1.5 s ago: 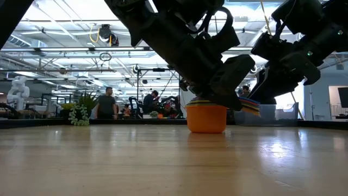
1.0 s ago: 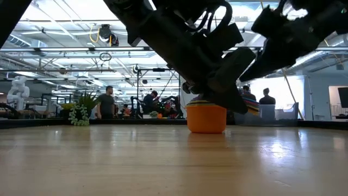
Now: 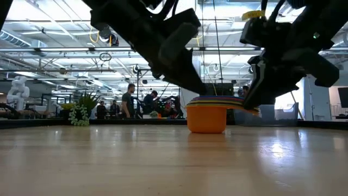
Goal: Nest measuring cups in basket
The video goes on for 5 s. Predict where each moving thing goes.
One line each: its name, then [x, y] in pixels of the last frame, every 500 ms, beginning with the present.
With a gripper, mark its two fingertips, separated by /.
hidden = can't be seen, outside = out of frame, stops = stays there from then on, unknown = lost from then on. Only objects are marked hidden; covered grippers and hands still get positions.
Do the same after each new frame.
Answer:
robot's left gripper: [203, 92]/[204, 92] [202, 82]/[203, 82] [191, 32]/[192, 31] [161, 10]/[161, 9] [141, 33]/[142, 33] [136, 51]/[136, 50] [128, 66]/[128, 65] stops
robot's right gripper: [247, 108]/[246, 107] [245, 106]/[244, 105] [246, 28]/[246, 28] outside [270, 2]/[270, 2] [286, 10]/[286, 10] [287, 28]/[287, 28] [295, 41]/[295, 41] [297, 29]/[297, 29] [303, 21]/[303, 21] [305, 21]/[305, 21]

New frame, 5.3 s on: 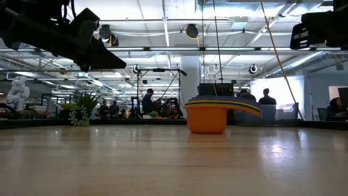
robot's left gripper: [126, 66]/[126, 66] [128, 61]/[128, 61] [127, 61]/[128, 61] [125, 59]/[126, 58] [105, 59]/[105, 58] [98, 44]/[98, 43] [87, 37]/[87, 36] [76, 39]/[75, 38] [77, 40]/[77, 40] [81, 43]/[81, 43] [81, 43]/[80, 43]
robot's right gripper: [305, 29]/[305, 29] [288, 41]/[288, 41] [274, 54]/[274, 54] stops

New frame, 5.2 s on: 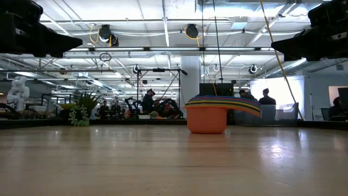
robot's left gripper: [82, 44]/[82, 44] [85, 48]/[84, 48] [84, 48]/[84, 48] [85, 44]/[83, 43] [85, 43]/[84, 43] [88, 38]/[87, 38] [88, 44]/[87, 44] [87, 49]/[86, 48] [94, 59]/[93, 59] [103, 64]/[103, 63] [105, 66]/[104, 65]
robot's right gripper: [274, 55]/[274, 55] [274, 55]/[274, 55] [274, 55]/[274, 55] [274, 55]/[274, 55] [274, 55]/[274, 55] [273, 49]/[273, 49] [272, 48]/[272, 48] [271, 49]/[271, 49] [264, 72]/[263, 73] [247, 88]/[245, 93] [225, 97]/[223, 101]

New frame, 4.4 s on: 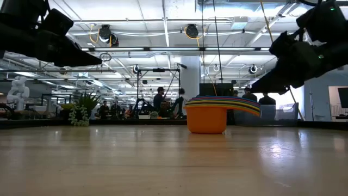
orange measuring cup with nested cups: [213, 115] [213, 115] [213, 115] [213, 115] [213, 115] [213, 115] [212, 114] [212, 103] [211, 83] [223, 92] [237, 113]
robot's left gripper: [102, 63]/[101, 63] [105, 66]/[104, 66] [105, 66]/[104, 65] [105, 66]/[104, 65] [105, 66]/[104, 66] [105, 65]/[105, 65] [107, 60]/[106, 60] [109, 58]/[109, 57] [114, 53]/[114, 53] [129, 50]/[129, 50] [136, 63]/[136, 63]
robot's right gripper: [252, 87]/[251, 91] [225, 94]/[222, 98] [234, 106]/[230, 108] [239, 109]/[234, 109] [242, 123]/[236, 119] [238, 122]/[233, 118] [237, 121]/[234, 119] [230, 116]/[228, 114] [219, 79]/[219, 80] [222, 47]/[222, 48] [227, 54]/[227, 54]

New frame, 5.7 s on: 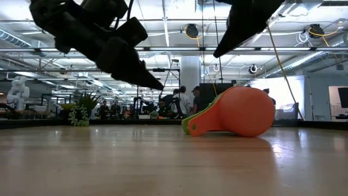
orange measuring cup with nested cups: [237, 113] [237, 113] [237, 113] [237, 113] [237, 113] [237, 113] [237, 113] [238, 113] [239, 113] [240, 113] [245, 113]
robot's left gripper: [163, 88]/[161, 87] [170, 88]/[171, 89] [163, 82]/[163, 83] [162, 76]/[164, 75] [160, 82]/[161, 82] stops
robot's right gripper: [216, 57]/[216, 57] [212, 57]/[212, 59] [201, 65]/[198, 65] [190, 71]/[186, 70] [193, 85]/[187, 81] [194, 112]/[187, 105] [203, 124]/[194, 117] [196, 117]/[187, 110] [197, 117]/[189, 113] [207, 123]/[197, 118] [209, 130]/[201, 126]

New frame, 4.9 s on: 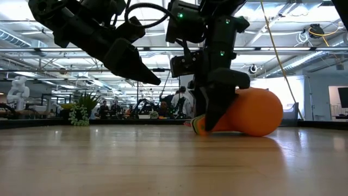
orange measuring cup with nested cups: [245, 113] [245, 113] [241, 90] [246, 24] [245, 28] [250, 0] [254, 0] [247, 9] [243, 10] [212, 32] [150, 63]
robot's left gripper: [159, 83]/[160, 84] [159, 83]/[159, 84] [159, 83]/[159, 84] [161, 59]/[160, 56] [170, 22]/[166, 8] [183, 8]/outside outside [236, 5]/outside outside [210, 30]/[209, 28] [141, 71]/[142, 71]
robot's right gripper: [209, 130]/[201, 126] [208, 129]/[204, 127] [201, 101]/[200, 100] [194, 11]/[193, 12] outside outside outside outside outside outside [205, 38]/[203, 39]

